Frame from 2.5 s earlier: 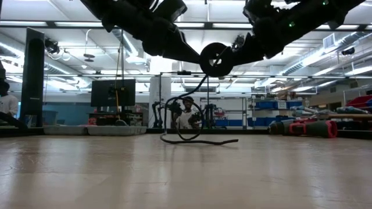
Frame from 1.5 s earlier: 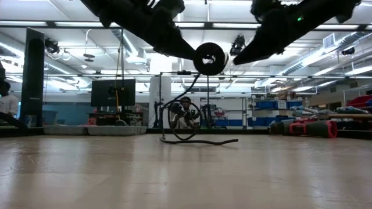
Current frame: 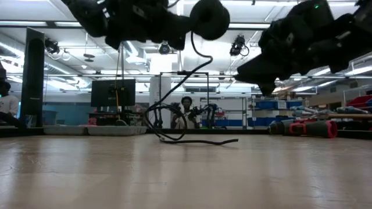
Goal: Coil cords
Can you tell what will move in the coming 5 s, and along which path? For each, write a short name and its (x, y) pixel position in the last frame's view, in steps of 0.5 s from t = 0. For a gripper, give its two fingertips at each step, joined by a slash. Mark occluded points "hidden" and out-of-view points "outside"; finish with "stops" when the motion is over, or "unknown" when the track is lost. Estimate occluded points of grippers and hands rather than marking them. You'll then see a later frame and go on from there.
black spool: (209, 19) (210, 18) (210, 17) (212, 16) (212, 16) (213, 15) (211, 33) (203, 61) (201, 51) (204, 16) (206, 8)
black cord: (178, 113) (179, 113) (180, 113) (180, 112) (180, 112) (180, 112) (182, 115) (198, 115) (214, 115) (226, 118) (228, 120)
robot's left gripper: (197, 23)/(197, 23) (199, 16)/(199, 16) (201, 20)/(201, 20) (204, 20)/(204, 20) (205, 20)/(205, 20) (205, 20)/(205, 20) (201, 26)/(201, 26) (189, 72)/(189, 72) (188, 54)/(188, 54) outside (190, 9)/(190, 9)
robot's right gripper: (238, 72)/(236, 78) (227, 85)/(224, 91) (217, 77)/(215, 82) (212, 72)/(210, 78) (206, 67)/(205, 72) (200, 69)/(200, 72) (203, 82)/(203, 82) (223, 79)/(223, 79) (258, 88)/(258, 89) (271, 121)/(271, 122) (271, 106)/(272, 110)

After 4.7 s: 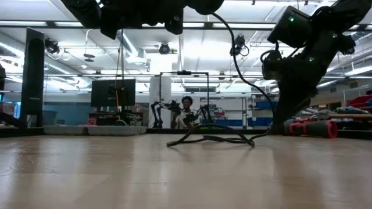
black spool: (205, 2) (206, 13) (208, 24) (209, 35) (212, 44) (215, 53) (215, 61) (219, 75) (220, 80) (222, 67) (224, 59)
black cord: (231, 119) (227, 121) (223, 122) (219, 124) (218, 125) (216, 127) (216, 128) (216, 130) (216, 131) (215, 129) (214, 128)
robot's left gripper: outside (190, 16)/(190, 16) (191, 55)/(191, 55) (200, 39)/(200, 39) (204, 49)/(204, 49) (206, 55)/(206, 55) (206, 51)/(206, 52) (202, 63)/(203, 64) (202, 57)/(200, 54) (203, 37)/(200, 32) (208, 12)/(207, 4)
robot's right gripper: (276, 122)/(277, 124) (272, 101)/(273, 106) (232, 53)/(232, 56) (223, 48)/(224, 48) (220, 41)/(221, 41) (219, 47)/(220, 47) (223, 63)/(223, 63) (225, 70)/(225, 70) (228, 79)/(228, 79) (229, 67)/(229, 67) (230, 61)/(230, 61)

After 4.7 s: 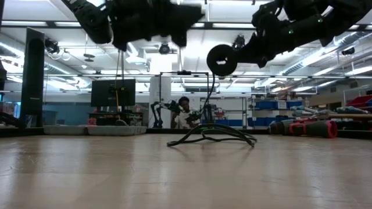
black spool: (222, 60) (225, 59) (230, 55) (228, 41) (233, 41) (238, 44) (242, 40) (239, 36) (234, 49) (231, 52) (233, 52)
robot's left gripper: (205, 9)/(201, 2) (208, 21)/(207, 13) (205, 39)/(204, 33) (204, 42)/(203, 37) (192, 22)/(191, 16) (159, 3)/outside (162, 6)/(162, 2) (178, 31)/(178, 27) (196, 50)/(196, 46) (197, 48)/(197, 44) (197, 45)/(196, 40)
robot's right gripper: (229, 60)/(229, 60) (232, 59)/(232, 59) (237, 56)/(237, 56) (235, 43)/(235, 43) (238, 42)/(238, 42) (244, 49)/(244, 49) (246, 42)/(246, 42) (245, 37)/(245, 37) (239, 54)/(239, 54) (237, 52)/(237, 52) (237, 50)/(237, 50)

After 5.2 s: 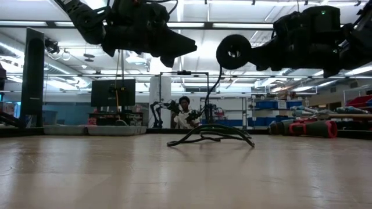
black spool: (234, 52) (234, 76) (233, 78) (235, 61) (237, 43) (239, 26) (221, 24) (208, 21) (200, 20) (200, 24) (201, 42)
black cord: (215, 127) (212, 130) (212, 130) (215, 128) (219, 125) (223, 122) (219, 122) (214, 121) (210, 121) (209, 122) (204, 119)
robot's left gripper: (196, 49)/(195, 45) (195, 54)/(193, 50) (195, 57)/(193, 53) (195, 52)/(193, 48) (195, 51)/(193, 46) (196, 52)/(193, 48) (197, 62)/(197, 59) (196, 63)/(197, 61) (195, 66)/(196, 65) (195, 64)/(196, 64) (183, 62)/(183, 62)
robot's right gripper: (238, 54)/(238, 54) (238, 71)/(238, 71) (238, 72)/(238, 72) (254, 24)/(254, 24) outside (243, 29)/(243, 29) (226, 28)/(226, 28) (211, 20)/(211, 20) (208, 19)/(208, 19) (208, 22)/(208, 22) (209, 40)/(209, 40)

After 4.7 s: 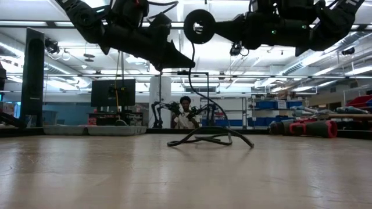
black spool: (199, 27) (205, 51) (211, 59) (210, 58) (210, 66) (211, 82) (212, 87) (211, 87) (211, 86) stops
black cord: (209, 122) (201, 118) (200, 118) (198, 123) (197, 127) (197, 130) stops
robot's left gripper: (195, 66)/(195, 66) (174, 53)/(174, 53) (177, 47)/(177, 47) (184, 54)/(186, 49) (180, 73)/(183, 74) (190, 112)/(193, 115) (198, 101)/(202, 103) (197, 102)/(201, 104) (198, 100)/(202, 102) (196, 103)/(200, 105) (183, 82)/(187, 82)
robot's right gripper: (207, 27)/(207, 27) (211, 52)/(211, 52) (218, 53)/(218, 53) (218, 55)/(218, 55) (212, 52)/(212, 52) (218, 79)/(218, 79) (218, 83)/(218, 83) (218, 83)/(218, 83) (218, 82)/(218, 82) (217, 79)/(217, 79) (221, 83)/(221, 83)

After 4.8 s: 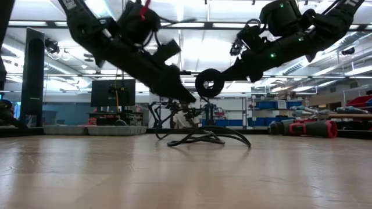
black spool: (210, 83) (214, 83) (216, 77) (214, 63) (215, 63) (215, 62) (212, 53) (203, 46) (199, 46) (199, 46) (196, 49)
black cord: (197, 129) (198, 131) (198, 130) (195, 127) (195, 126) (195, 125) (194, 124) stops
robot's left gripper: (191, 98)/(195, 100) (189, 76)/(191, 74) (192, 68)/(192, 67) (193, 67)/(193, 65) (195, 61)/(195, 59) (198, 54)/(197, 54) (198, 52)/(198, 53) (199, 50)/(199, 51) (196, 57)/(197, 58) (197, 56)/(197, 56) (194, 61)/(194, 61)
robot's right gripper: (217, 79)/(217, 79) (223, 79)/(223, 79) (219, 72)/(219, 72) (220, 54)/(220, 54) (220, 55)/(220, 55) (221, 58)/(221, 58) (219, 52)/(219, 52) (213, 41)/(213, 41) (208, 43)/(208, 43) (208, 42)/(208, 42) (210, 46)/(210, 47)

